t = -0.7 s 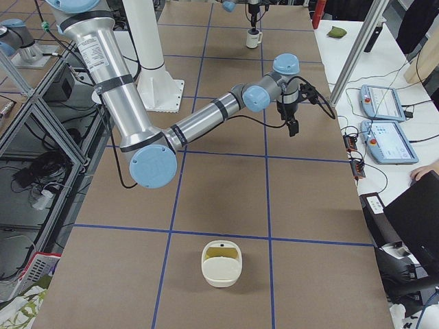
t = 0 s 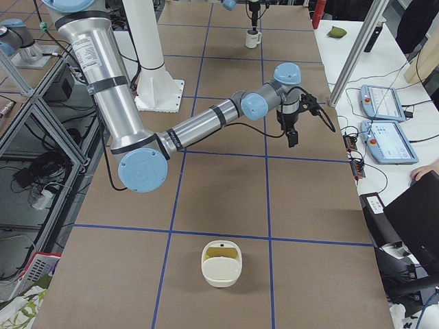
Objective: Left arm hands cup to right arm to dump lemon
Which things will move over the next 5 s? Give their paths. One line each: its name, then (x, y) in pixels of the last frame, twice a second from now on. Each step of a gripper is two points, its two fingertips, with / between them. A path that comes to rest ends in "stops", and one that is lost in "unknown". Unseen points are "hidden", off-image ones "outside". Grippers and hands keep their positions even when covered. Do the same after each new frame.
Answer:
robot's left gripper: (255, 29)/(254, 32) (260, 9)/(258, 15) outside outside outside outside stops
robot's right gripper: (284, 130)/(291, 146) (286, 142)/(293, 159) (284, 155)/(290, 173) (273, 168)/(278, 188) (252, 192)/(254, 215) (240, 203)/(239, 226) (242, 207)/(242, 230) stops

